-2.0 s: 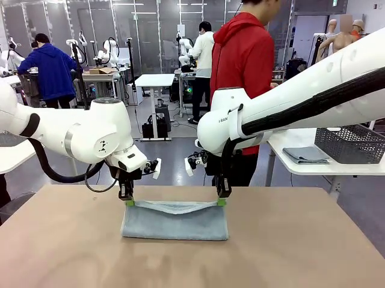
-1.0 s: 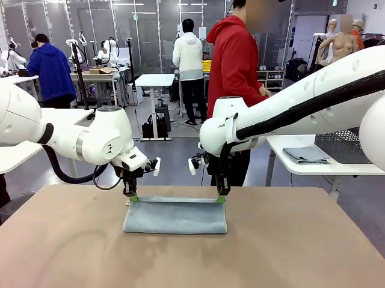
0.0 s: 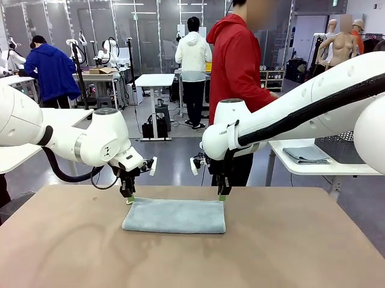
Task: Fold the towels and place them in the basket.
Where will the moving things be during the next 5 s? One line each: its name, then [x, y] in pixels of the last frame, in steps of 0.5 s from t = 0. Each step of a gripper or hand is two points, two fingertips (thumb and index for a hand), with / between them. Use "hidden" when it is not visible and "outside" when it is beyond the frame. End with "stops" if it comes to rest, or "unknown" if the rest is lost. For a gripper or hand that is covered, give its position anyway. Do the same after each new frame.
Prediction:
hand on the left: [276, 95]/[280, 99] outside outside outside outside outside outside outside [274, 104]/[279, 110] [277, 106]/[281, 111] [280, 112]/[284, 117]
robot's left gripper: [131, 202]/[133, 191] [132, 189]/[135, 175] [116, 176]/[120, 162] [107, 181]/[112, 168] [105, 180]/[111, 168] [96, 177]/[103, 166] stops
robot's right gripper: [220, 192]/[223, 201] [213, 189]/[214, 200] [213, 184]/[208, 194] [232, 187]/[217, 188] [238, 207]/[221, 201] [236, 208]/[219, 201] [236, 208]/[219, 201] [236, 208]/[219, 201] [235, 209]/[217, 202] [231, 209]/[209, 201] [234, 214]/[213, 207]

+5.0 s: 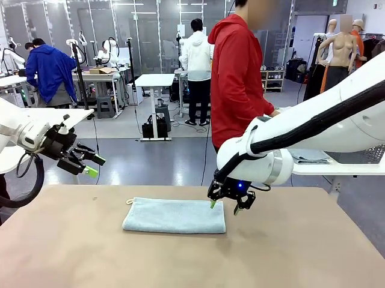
light blue towel: [174, 216] [174, 216] [174, 216] [174, 216] [174, 216] [174, 216] [179, 217] [197, 220] [208, 220] [203, 219] [195, 218]
green towel: hidden hidden [277, 118] hidden hidden hidden [277, 118] hidden [303, 121] [307, 142] [308, 150]
hand on the left: [280, 112]/[284, 117] [283, 110]/[286, 114] [285, 112]/[288, 116] [282, 115]/[286, 120] [280, 115]/[284, 120] outside [280, 115]/[284, 120] outside outside [320, 151]/[324, 159] [289, 157]/[288, 164]
robot's right gripper: [234, 214]/[213, 207] [233, 216]/[211, 210] [229, 218]/[209, 213] [226, 219]/[211, 216] [222, 218]/[216, 217] [219, 218]/[218, 218] [223, 219]/[222, 219] [243, 219]/[242, 219] [251, 215]/[250, 214] [239, 202]/[239, 202] [212, 198]/[211, 198]

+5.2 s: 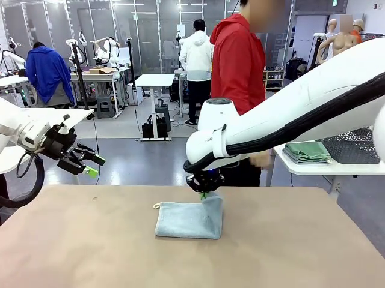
light blue towel: [191, 218] [187, 216] [183, 215] stops
white towel: hidden hidden hidden hidden hidden hidden hidden hidden hidden [205, 133] [200, 143]
hand on the left: [268, 161]/[264, 168] [247, 160]/[245, 164] [261, 158]/[257, 163] [254, 170]/[251, 176] [254, 170]/[251, 176] [253, 149]/[248, 154] outside outside outside [173, 152]/[171, 158] [187, 140]/[186, 146]
hand on the right: outside outside outside outside outside outside outside [287, 86]/[291, 90] [254, 90]/[258, 94] [206, 100]/[208, 104] [195, 111]/[196, 116]
robot's right gripper: [202, 198]/[201, 198] [189, 196]/[189, 196] [176, 195]/[176, 195] [171, 200]/[170, 200] [174, 202]/[164, 200] [179, 200]/[164, 196] [210, 202]/[192, 197] [215, 205]/[197, 199] stops

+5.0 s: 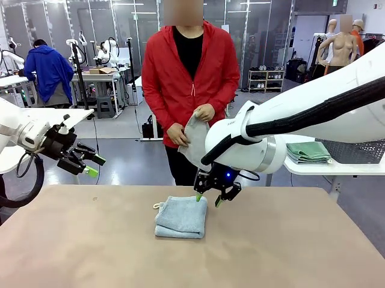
light blue towel: [181, 217] [181, 217] [181, 217] [181, 217] [181, 217] [181, 218] [180, 218] [180, 218] [197, 217] [245, 220] [285, 217]
white towel: [200, 143] [206, 157] [217, 177] [221, 182] [209, 182] [187, 186] [166, 187] [174, 188] [179, 189] [183, 191] [187, 192]
hand on the left: [187, 140]/[186, 146] [186, 149]/[184, 153] [190, 152]/[187, 156] [193, 151]/[191, 155] [181, 152]/[180, 156] [158, 157]/[156, 161] [143, 158]/[142, 161] [148, 159]/[147, 164] [151, 162]/[150, 166] [156, 162]/[155, 166] [160, 162]/[159, 166]
hand on the right: [195, 111]/[196, 116] [215, 125]/[217, 129] outside outside outside [210, 157]/[211, 161] [189, 158]/[192, 161] [200, 159]/[203, 163] [207, 161]/[209, 165] [210, 164]/[213, 166] [215, 165]/[217, 168]
robot's right gripper: [215, 206]/[198, 200] [219, 210]/[202, 204] [216, 210]/[200, 203] [212, 210]/[197, 203] [208, 211]/[196, 206] [201, 210]/[200, 210] [201, 211]/[199, 211] [201, 211]/[199, 211] [210, 209]/[209, 209] [259, 208]/[258, 207] [303, 205]/[301, 204]

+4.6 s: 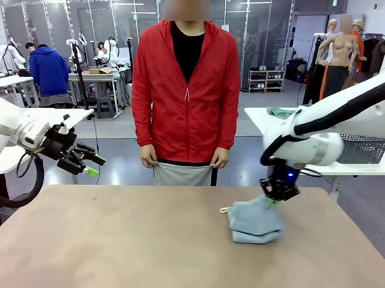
light blue towel: [256, 221] [293, 216] [303, 209] [307, 208] stops
white towel: [183, 191] [188, 192] [188, 187] [179, 181] [176, 190] [179, 191] [186, 185] [188, 184] [183, 186] [176, 151] [173, 202]
hand on the left: [157, 162]/[156, 166] [161, 162]/[160, 166] [158, 157]/[157, 160] [147, 149]/[146, 153] [142, 164]/[141, 168] [146, 166]/[144, 170] [158, 159]/[155, 163] [159, 155]/[157, 159] [153, 155]/[150, 159] [136, 113]/[134, 124] [138, 136]/[130, 146]
hand on the right: [211, 164]/[214, 167] [216, 165]/[218, 168] [216, 157]/[217, 161] [210, 151]/[212, 156] [208, 165]/[210, 169] [208, 168]/[212, 172] [213, 162]/[217, 164] [215, 156]/[218, 160] [214, 160]/[214, 164] [217, 120]/[218, 128] [224, 141]/[231, 152]
robot's right gripper: [270, 208]/[268, 207] [307, 203]/[306, 202] [318, 196]/[316, 196] [322, 194]/[314, 193] [329, 189]/[309, 185] [331, 151]/[301, 149] [329, 131]/[294, 130] stops

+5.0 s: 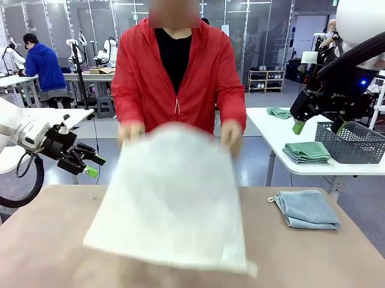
white towel: [173, 202] [171, 238] stops
hand on the left: [138, 136]/[130, 146] [136, 197]/[135, 203] [135, 192]/[132, 199] [135, 187]/[129, 195] [147, 184]/[141, 192] [184, 179]/[177, 185] [213, 174]/[203, 179] outside [261, 168]/[256, 173] [262, 166]/[257, 171] outside
hand on the right: [224, 141]/[231, 152] [218, 200]/[220, 206] [218, 184]/[221, 190] [218, 168]/[222, 173] [218, 156]/[222, 161] outside outside outside outside outside outside
robot's left gripper: [97, 175]/[104, 164] [97, 175]/[104, 164] [97, 175]/[104, 164] [96, 174]/[104, 162] [106, 170]/[111, 155] [114, 199]/[121, 178] [98, 220]/[108, 197] [96, 224]/[108, 201] [97, 226]/[108, 203] [97, 226]/[108, 203] [100, 234]/[112, 210]
robot's right gripper: [331, 132]/[296, 132] [331, 132]/[296, 132] [331, 132]/[296, 132] [329, 133]/[295, 133] [291, 140]/[268, 151] [248, 166]/[240, 185] [238, 188]/[240, 208] [235, 198]/[241, 219] [230, 203]/[236, 226] [230, 203]/[236, 226] [228, 211]/[233, 235]

